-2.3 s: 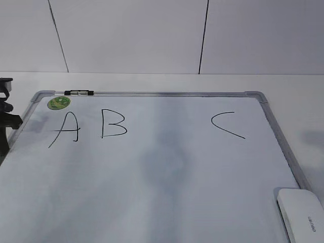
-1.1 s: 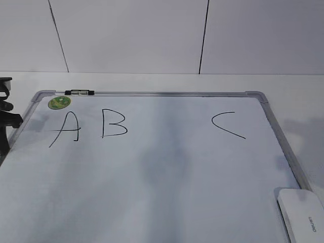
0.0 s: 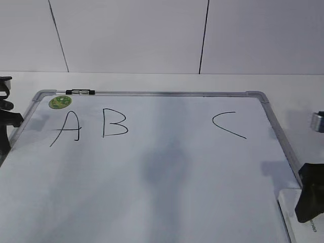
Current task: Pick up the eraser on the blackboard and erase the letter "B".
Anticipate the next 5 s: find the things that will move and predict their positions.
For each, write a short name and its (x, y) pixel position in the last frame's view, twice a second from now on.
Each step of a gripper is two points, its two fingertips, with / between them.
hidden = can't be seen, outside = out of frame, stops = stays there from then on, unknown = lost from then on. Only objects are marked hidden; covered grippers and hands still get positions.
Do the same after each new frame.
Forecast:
white board eraser: (305, 221) (305, 221) (305, 221) (306, 221) (310, 218) (317, 214) (314, 178) (260, 137) (196, 113) (157, 122) (153, 128)
grey-framed whiteboard: (155, 175) (155, 174) (155, 174) (156, 174) (157, 173) (157, 173) (157, 173) (159, 174) (161, 174) stops
left gripper: (7, 154)/(1, 152) (7, 153)/(1, 152) (8, 153)/(2, 152) (8, 153)/(2, 152) (9, 152)/(2, 151) (10, 152)/(2, 151) (10, 152)/(3, 151) (11, 152)/(4, 151) (13, 153)/(5, 152) stops
right gripper: (301, 221)/(323, 215) (293, 222)/(323, 216) (290, 225)/(323, 220) (289, 232)/(323, 226) (292, 232)/(323, 225) (299, 226)/(323, 219) (299, 183)/(323, 175) (243, 140)/(276, 132) (176, 116)/(215, 108) (139, 123)/(171, 114) (136, 130)/(166, 119)

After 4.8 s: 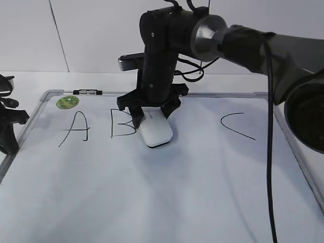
white board eraser: (154, 127) (153, 130) (152, 130) (152, 130) (152, 130) (152, 130) (151, 130) (130, 139) (139, 127) (146, 120) (136, 123)
right gripper: (136, 128)/(166, 118) (136, 133)/(165, 121) (135, 133)/(164, 121) (133, 128)/(162, 117) (134, 132)/(164, 120) (135, 133)/(164, 120) (133, 133)/(162, 120) (113, 143)/(141, 126) (122, 129)/(150, 116) (130, 122)/(158, 109) (118, 125)/(147, 111)

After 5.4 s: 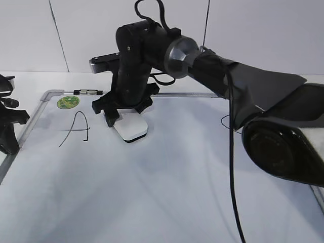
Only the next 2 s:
white board eraser: (128, 125) (143, 114) (121, 126) (144, 115) (144, 115)
right gripper: (110, 127)/(139, 113) (126, 114)/(155, 105) (103, 128)/(131, 113) (127, 117)/(154, 104) (128, 117)/(154, 103)

